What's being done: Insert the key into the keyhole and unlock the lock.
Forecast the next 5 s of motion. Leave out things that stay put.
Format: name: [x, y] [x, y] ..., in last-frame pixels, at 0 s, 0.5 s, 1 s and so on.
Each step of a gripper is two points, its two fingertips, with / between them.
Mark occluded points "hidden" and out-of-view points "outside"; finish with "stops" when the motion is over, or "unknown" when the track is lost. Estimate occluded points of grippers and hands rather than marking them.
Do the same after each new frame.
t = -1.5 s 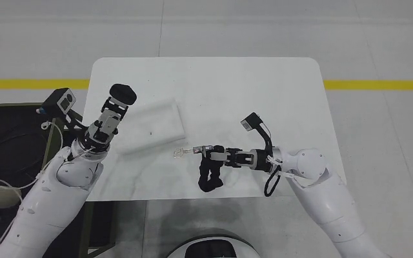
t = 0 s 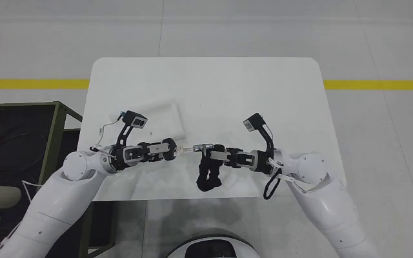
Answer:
black sleeved chain lock: [208, 166] [208, 165] [206, 168] [206, 168] [206, 168] [208, 167] [208, 167] [206, 168] [213, 158] [224, 144] [226, 142]
silver key: [183, 150] [183, 150] [181, 152] [180, 153] [181, 154] [183, 156] [185, 155] [183, 157] [202, 147] [226, 134] [242, 124]
robot's left gripper: [177, 147]/[168, 147] [176, 150]/[175, 150] [178, 150]/[178, 150] [180, 152]/[179, 152] [182, 153]/[182, 154] [187, 160]/[187, 161] [190, 154]/[190, 154] [186, 154]/[186, 154] [177, 141]/[188, 169] [170, 135]/[186, 176] [170, 135]/[186, 176]
robot's right gripper: [209, 155]/[209, 155] [208, 155]/[208, 155] [206, 158]/[206, 158] [205, 157]/[205, 157] [206, 156]/[206, 156] [208, 154]/[208, 154] [208, 154]/[208, 154] [209, 155]/[209, 155] [214, 151]/[214, 151] [237, 129]/[238, 129] [244, 124]/[245, 124]

